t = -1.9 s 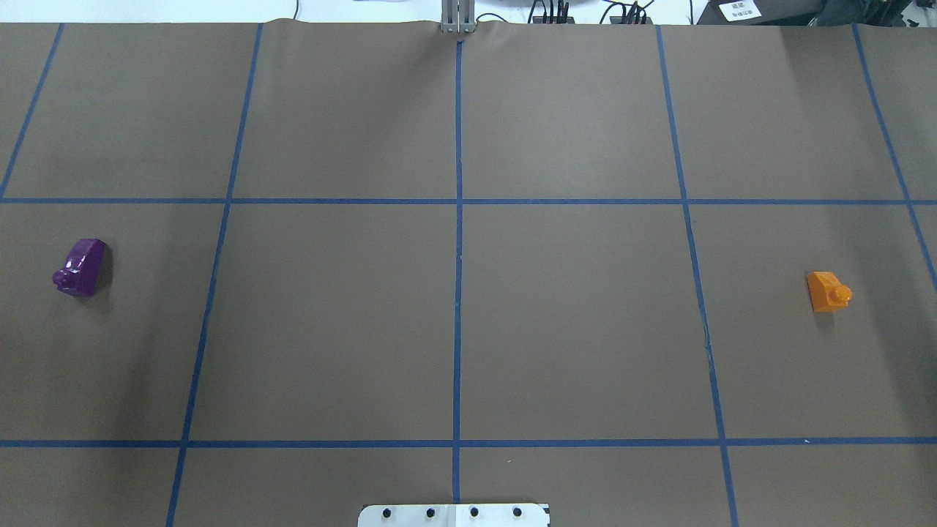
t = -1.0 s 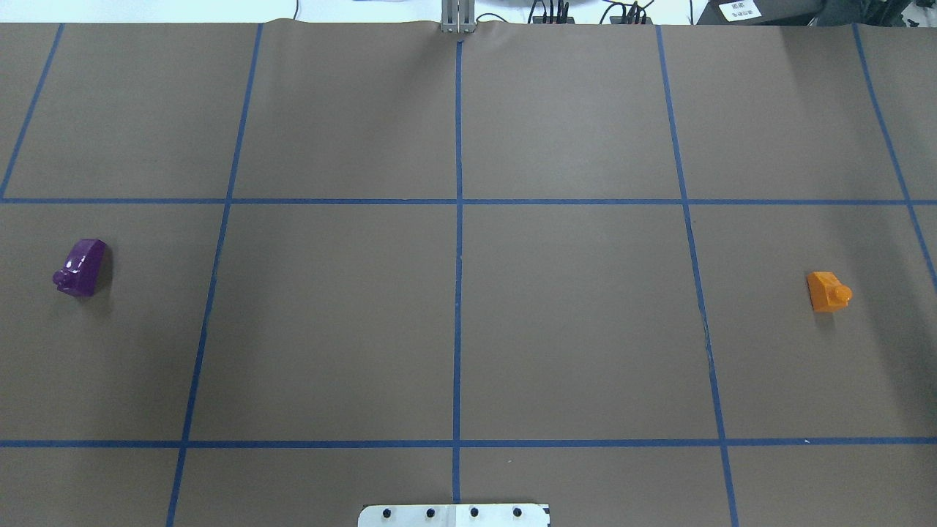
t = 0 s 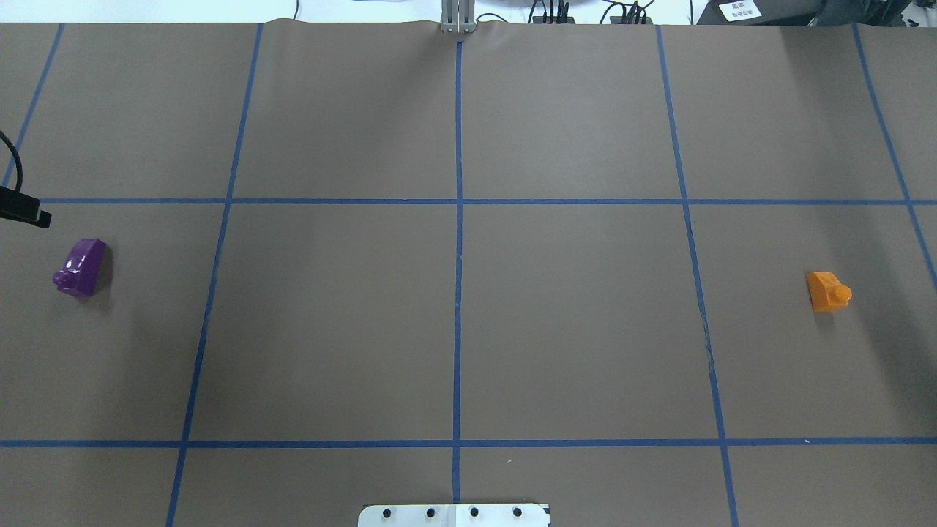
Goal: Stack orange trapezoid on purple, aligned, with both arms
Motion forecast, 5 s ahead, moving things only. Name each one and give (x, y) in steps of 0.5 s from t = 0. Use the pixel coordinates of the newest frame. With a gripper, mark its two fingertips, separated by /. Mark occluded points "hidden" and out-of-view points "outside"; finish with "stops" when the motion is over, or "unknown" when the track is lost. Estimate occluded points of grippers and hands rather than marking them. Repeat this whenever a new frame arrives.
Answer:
purple trapezoid block: (82, 268) (82, 268) (83, 268) (84, 268) (88, 266) (138, 248) (253, 217) (372, 201) (442, 208) (460, 224) (457, 225)
robot's left gripper: outside/(46, 221) (31, 255)/(86, 257) (46, 270)/(98, 274) (51, 278)/(101, 281) (69, 281)/(92, 283) (101, 259)/(121, 260) (221, 210)/(241, 213) (364, 214)/(383, 220) (441, 217)/(460, 223) (446, 230)/(464, 236) (429, 219)/(472, 233)

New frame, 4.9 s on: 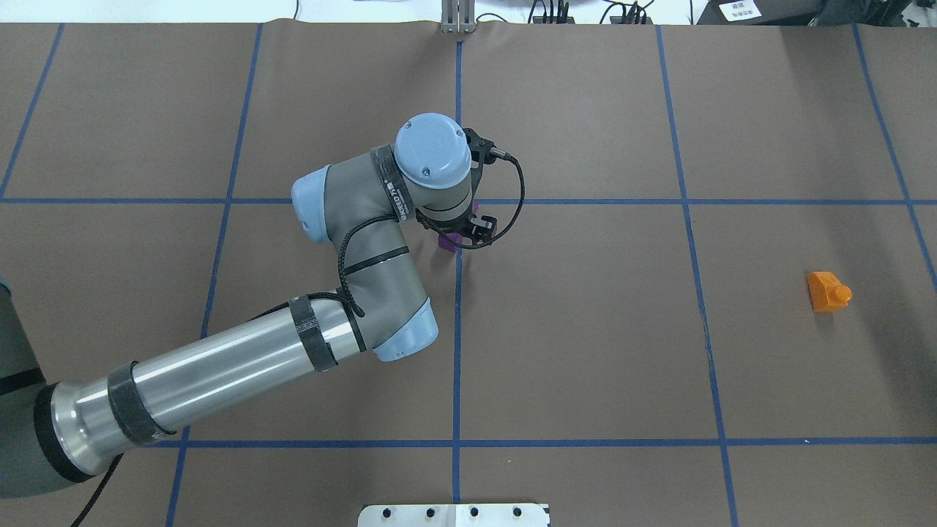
orange trapezoid block: (829, 291) (829, 291) (829, 291) (829, 291) (829, 291) (829, 291) (829, 291) (827, 291) (775, 268) (694, 230) (613, 192)
robot's left gripper: (432, 222)/(470, 236) (422, 190)/(472, 205) (393, 171)/(448, 185) (353, 171)/(411, 183) (344, 174)/(402, 187) (343, 174)/(401, 186) (340, 172)/(398, 184) (339, 172)/(397, 184) (334, 172)/(392, 183) (274, 163)/(331, 178) (147, 148)/(203, 168)
robot's right gripper: outside (921, 185)/outside (820, 240)/(873, 239) (794, 270)/(846, 267) (798, 282)/(850, 279) (798, 287)/(845, 284) (805, 290)/(839, 289) (809, 296)/(831, 295) (799, 293)/(818, 293) (733, 240)/(752, 240) (601, 189)/(621, 194)

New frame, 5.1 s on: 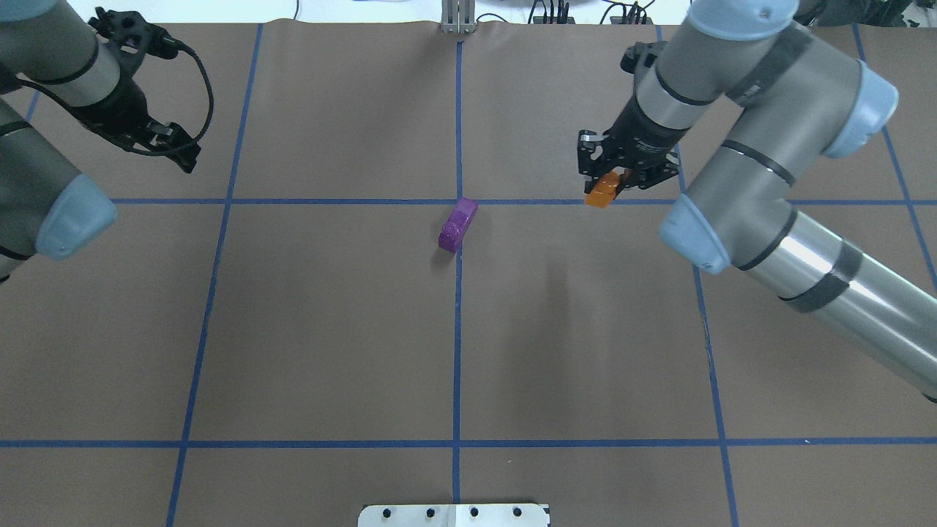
orange trapezoid block: (605, 187) (488, 196) (465, 202) (444, 204) (439, 211) (441, 218) (444, 223) stops
robot's left gripper: (135, 147)/(191, 167) (61, 145)/(118, 167) (49, 147)/(106, 169) stops
robot's right gripper: (584, 189)/(605, 194) (466, 197)/(486, 205) (449, 204)/(467, 213) (436, 202)/(452, 213) (430, 210)/(447, 220) (435, 216)/(452, 226) (441, 222)/(457, 232) stops

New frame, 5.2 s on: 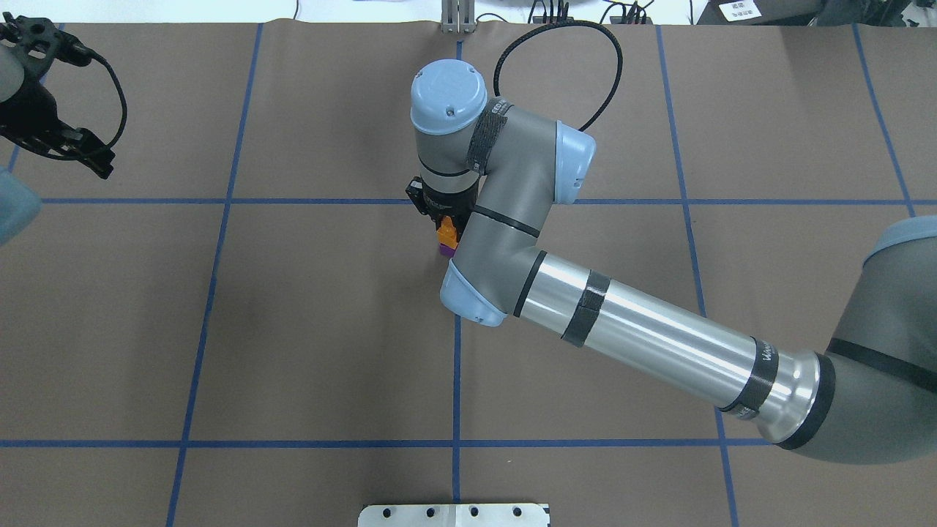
robot's left gripper: (48, 151)/(105, 173) (48, 152)/(105, 174) (48, 153)/(104, 174) (48, 153)/(104, 174) (48, 153)/(104, 174) (48, 149)/(104, 172) (1, 140)/(55, 164) outside outside stops
robot's right gripper: (441, 229)/(458, 237) (441, 227)/(459, 235) (441, 228)/(459, 236) (441, 230)/(459, 237) (434, 223)/(464, 235) (424, 194)/(475, 216) (518, 160)/(574, 176) (738, 146)/(797, 146) (922, 183)/outside outside outside

